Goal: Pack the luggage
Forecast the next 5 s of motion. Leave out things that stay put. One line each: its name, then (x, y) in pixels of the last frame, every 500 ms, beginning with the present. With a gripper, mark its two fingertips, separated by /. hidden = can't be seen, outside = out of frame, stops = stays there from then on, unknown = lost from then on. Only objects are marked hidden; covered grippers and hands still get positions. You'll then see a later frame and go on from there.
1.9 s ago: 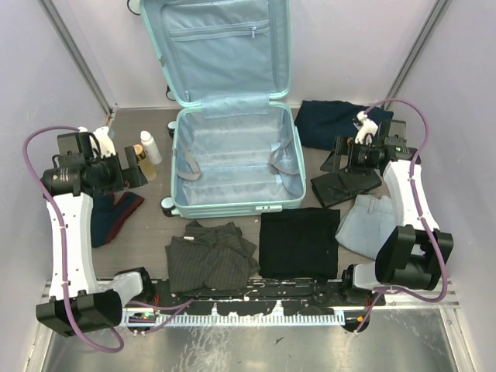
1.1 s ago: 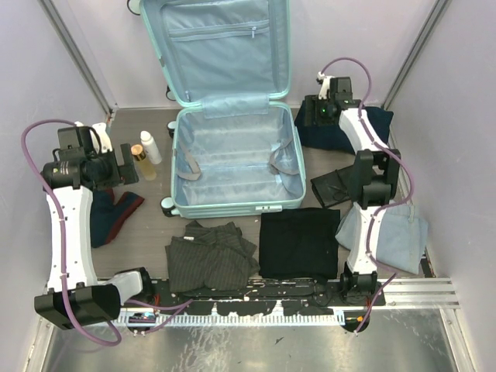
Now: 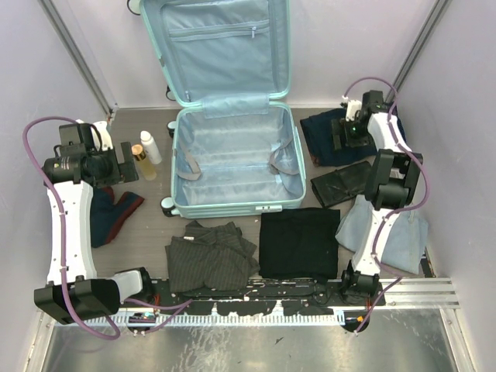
robot's right gripper: (331, 152)/(352, 148) (307, 137)/(329, 131) (310, 145)/(331, 139) (307, 144)/(329, 140) (308, 145)/(327, 141) (324, 143)/(325, 142) (326, 149)/(329, 148) (336, 145)/(338, 145) (326, 154)/(331, 153) (309, 161)/(330, 152) (319, 156)/(332, 151)

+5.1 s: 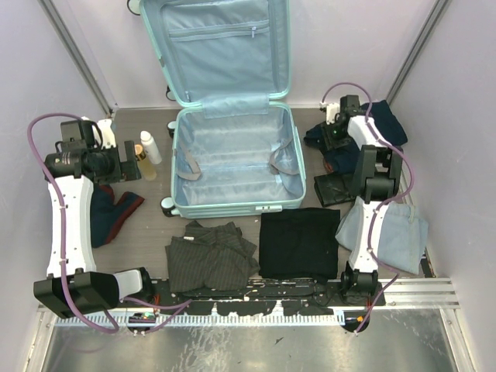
folded navy garment: (358, 137) (360, 137) (359, 135) (353, 125) (316, 127) (301, 131) (289, 134) (289, 134) (288, 133) (286, 132) (284, 132)
robot's left gripper: (110, 179)/(140, 175) (110, 176)/(140, 172) (110, 175)/(140, 171) (119, 168)/(147, 164) (175, 144)/(201, 143) (235, 142)/(256, 136) (250, 146)/(270, 138) (254, 146)/(272, 138) (260, 143)/(262, 142) (251, 143)/(253, 142) (250, 143)/(253, 142)
robot's right gripper: (326, 152)/(332, 150) (328, 149)/(331, 148) (336, 134)/(339, 135) (333, 114)/(335, 115) (282, 113)/(284, 115) (257, 122)/(260, 124) (254, 120)/(257, 122) (254, 121)/(256, 123) (251, 111)/(266, 120) (325, 124)/(341, 134) (309, 144)/(319, 156)

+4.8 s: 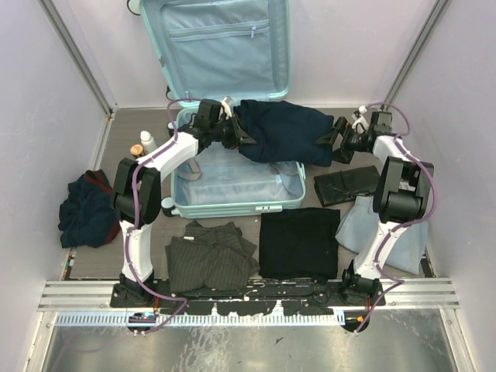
folded navy garment: (285, 133) (281, 130) (249, 123) (233, 165) (235, 173) (225, 177) stops
robot's left gripper: (251, 143)/(253, 142) (246, 141)/(249, 140) (211, 134)/(214, 133) (195, 175)/(198, 175) (199, 183)/(201, 182) (175, 180)/(193, 179) (184, 163)/(201, 166) (196, 195)/(211, 199) (205, 179)/(222, 186) (196, 193)/(208, 214) (205, 235)/(203, 264)
robot's right gripper: (313, 144)/(324, 156) (307, 144)/(308, 145) (278, 130)/(281, 131) (260, 165)/(264, 165) (265, 174)/(270, 173) (272, 149)/(289, 146) (247, 169)/(259, 162) (262, 176)/(275, 169) (276, 166)/(290, 155) (280, 198)/(291, 179) (278, 204)/(291, 187)

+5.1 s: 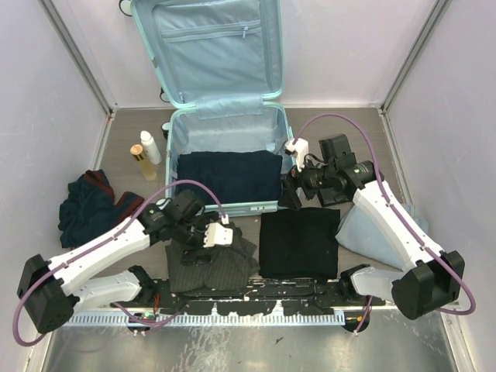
gray pinstriped shirt: (211, 258) (211, 258) (211, 258) (211, 259) (212, 257) (211, 255) (216, 221) (208, 155) (207, 164) (216, 177) (218, 178)
robot's left gripper: (208, 234)/(204, 262) (221, 233)/(216, 259) (223, 236)/(215, 262) (225, 234)/(218, 259) (222, 247)/(221, 249) (215, 250)/(215, 251) (215, 219)/(215, 220) (205, 143)/(206, 144) (212, 159)/(211, 161) (228, 168)/(225, 180) (205, 148)/(211, 169)
robot's right gripper: (278, 203)/(291, 186) (281, 200)/(294, 184) (281, 200)/(295, 183) (281, 200)/(295, 183) (284, 195)/(298, 178) (287, 193)/(301, 176) (288, 190)/(303, 175) (290, 188)/(305, 174) (290, 187)/(306, 173) (292, 187)/(308, 173) (295, 185)/(312, 171)

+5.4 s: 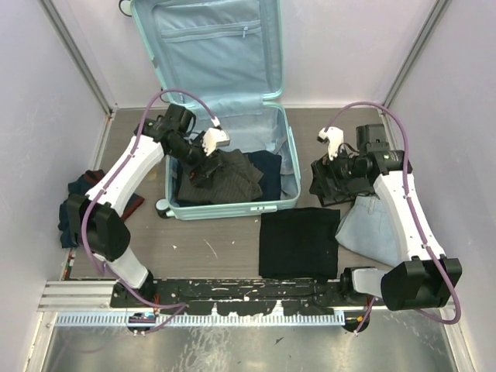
folded black garment: (299, 243) (299, 243) (299, 243) (298, 245) (298, 247) (298, 247) (298, 246) (299, 246) (300, 246) (301, 246) (306, 234)
robot's left gripper: (206, 167)/(214, 187) (210, 174)/(218, 195) (208, 176)/(216, 197) (203, 179)/(213, 200) (201, 182)/(211, 203) (200, 181)/(211, 202) (236, 216)/(240, 240) (257, 243)/(258, 258) (260, 242)/(261, 256) (270, 249)/(270, 250) (280, 241)/(280, 241)
robot's right gripper: (309, 191)/(326, 177) (309, 222)/(320, 205) (305, 221)/(307, 215) (300, 225)/(300, 224) (302, 258)/(302, 256) (303, 240)/(305, 230) (326, 225)/(339, 210) (326, 238)/(336, 226) (325, 238)/(332, 231) (328, 234)/(328, 234) (336, 222)/(336, 221)

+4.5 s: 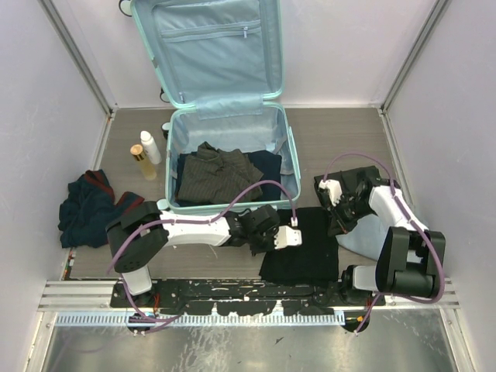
folded black garment: (301, 246) (307, 233) (313, 221) (276, 178) (269, 173) (261, 169) (259, 170) stops
robot's left gripper: (270, 249)/(270, 249) (281, 239)/(281, 240) (277, 228)/(277, 229) (242, 174)/(242, 174) (231, 166)/(231, 167) (221, 163)/(225, 178) (236, 155)/(240, 170) (229, 193)/(231, 205) (224, 189)/(226, 203) (234, 152)/(243, 167) (227, 161)/(237, 179)
robot's right gripper: (328, 234)/(328, 233) (336, 221)/(337, 220) (340, 198)/(341, 198) (301, 156)/(302, 156) (283, 144)/(284, 144) (276, 152)/(292, 142) (267, 151)/(275, 145) (260, 169)/(270, 162) (270, 160)/(276, 156) (264, 170)/(271, 166) (285, 161)/(302, 146)

